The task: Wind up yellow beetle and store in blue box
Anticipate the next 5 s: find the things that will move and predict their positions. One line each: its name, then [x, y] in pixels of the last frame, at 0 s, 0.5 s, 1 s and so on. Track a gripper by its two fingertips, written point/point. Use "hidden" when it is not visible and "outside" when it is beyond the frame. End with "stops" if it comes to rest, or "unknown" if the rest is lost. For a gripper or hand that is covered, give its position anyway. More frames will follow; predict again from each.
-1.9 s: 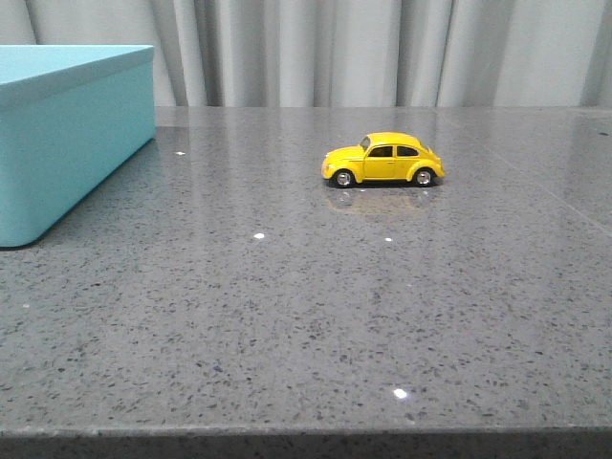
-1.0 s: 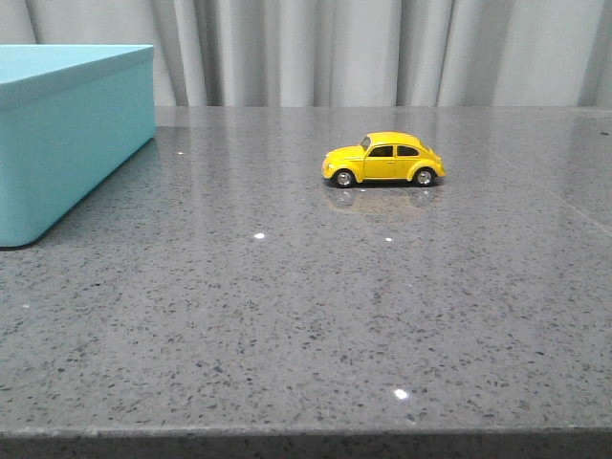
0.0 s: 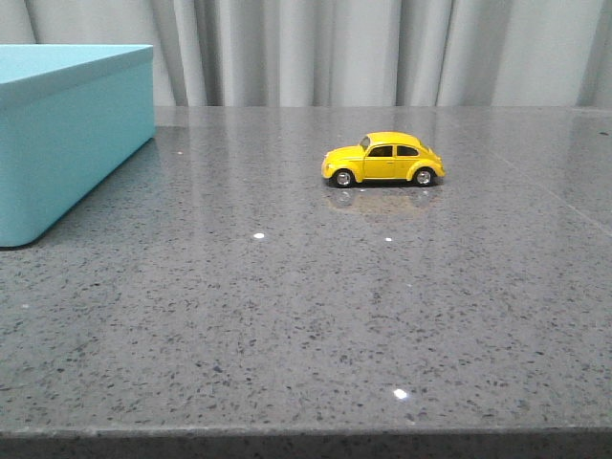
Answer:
yellow toy beetle car: [383, 160] [383, 160] [383, 160] [383, 160] [383, 160] [383, 160] [383, 160] [383, 160] [383, 160] [395, 160] [453, 159]
robot's right gripper: outside outside outside outside [352, 45]/[423, 56] [333, 96]/[397, 105] [337, 130]/[399, 137] [336, 130]/[398, 137] [336, 130]/[398, 137] [340, 134]/[401, 140] [405, 137]/[468, 143]

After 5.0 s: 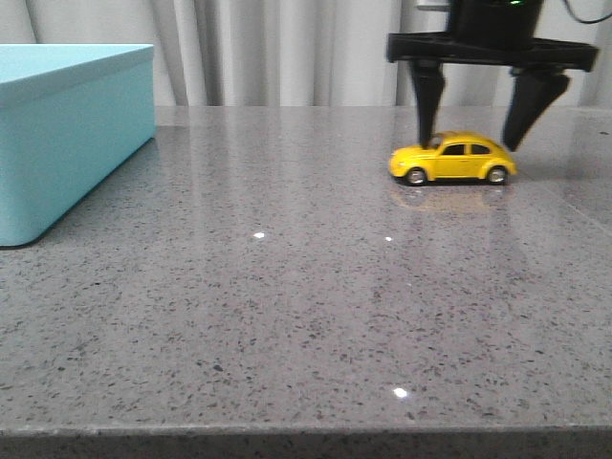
yellow toy beetle car: [453, 159] [489, 158] [342, 159] [276, 159] [210, 159] [170, 159] [170, 159] [170, 159] [170, 159] hidden hidden
robot's left gripper: outside outside outside outside outside outside [177, 40]/[183, 70] [200, 120]/[204, 152] [200, 140]/[203, 165] [224, 83]/[228, 103] outside
robot's right gripper: [405, 137]/[468, 143] [461, 78]/[527, 88] outside outside outside outside stops

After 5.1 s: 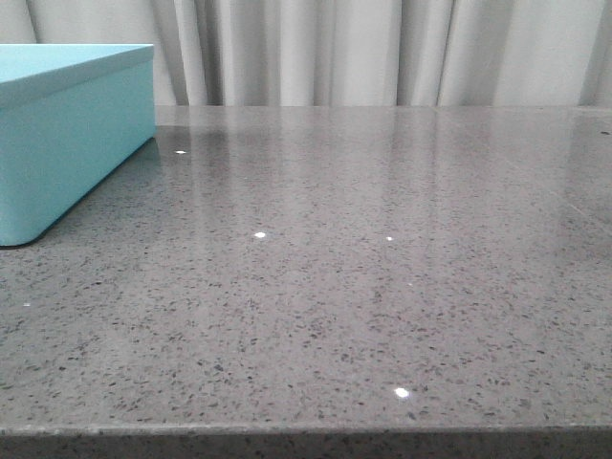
robot's left gripper: outside outside/[25, 20] outside/[10, 121] outside/[24, 119] outside outside stops

